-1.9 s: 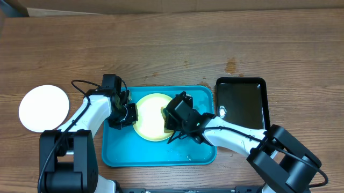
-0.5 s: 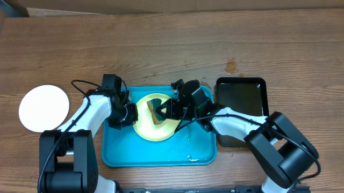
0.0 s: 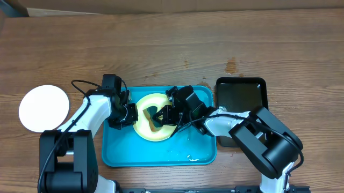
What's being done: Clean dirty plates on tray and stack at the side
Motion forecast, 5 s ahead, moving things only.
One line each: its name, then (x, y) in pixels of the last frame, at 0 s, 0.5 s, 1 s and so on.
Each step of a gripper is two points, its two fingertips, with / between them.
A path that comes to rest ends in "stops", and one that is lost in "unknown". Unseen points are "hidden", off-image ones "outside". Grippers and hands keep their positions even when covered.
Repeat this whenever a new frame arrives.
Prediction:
yellow plate: (157, 117) (157, 117) (157, 117) (155, 107) (157, 94) (160, 82) (143, 80) (125, 84) (95, 91) (65, 98) (74, 91)
green and yellow sponge: (153, 118) (168, 109) (217, 109) (246, 119) (250, 123) (249, 125) (246, 123) stops
robot's left gripper: (135, 122)/(135, 122) (135, 122)/(135, 122) (135, 122)/(135, 122) (125, 112)/(125, 112) (146, 95)/(146, 95) (140, 89)/(140, 89) (122, 85)/(123, 85) (100, 85)/(100, 85) (53, 105)/(53, 104) (33, 123)/(34, 122) (34, 111)/(41, 95)
robot's right gripper: (155, 118)/(155, 118) (171, 109)/(171, 109) (217, 104)/(217, 104) (254, 118)/(254, 118) (246, 120)/(263, 126) (251, 125)/(254, 126) (247, 126)/(248, 126) (237, 113)/(258, 119) (232, 112)/(256, 119) (232, 112)/(255, 119) (231, 109)/(254, 116)

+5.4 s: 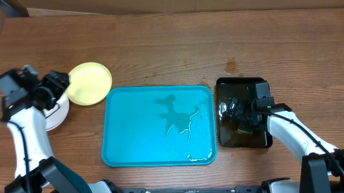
robot's left gripper: (62, 88)/(72, 75) (104, 86)/(124, 75) (106, 86)/(128, 78) (106, 86)/(128, 78) (106, 86)/(128, 78) (106, 86)/(128, 78) (106, 86)/(128, 78) (106, 86)/(128, 78) (106, 86)/(128, 78) (106, 86)/(128, 78) (87, 75)/(115, 71)
robot's right gripper: (231, 109)/(254, 116) (231, 109)/(254, 116) (231, 109)/(254, 116) (233, 98)/(257, 105) (256, 89)/(282, 93) (309, 105)/(341, 102) (262, 104)/(290, 101) (245, 112)/(274, 107) stops

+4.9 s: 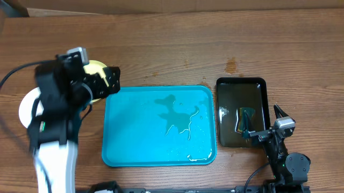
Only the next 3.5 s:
robot's left gripper: (91, 75)/(118, 70) (76, 107)/(111, 106) (69, 107)/(106, 111) (92, 110)/(118, 109) (96, 113)/(124, 113) (99, 112)/(127, 114) stops

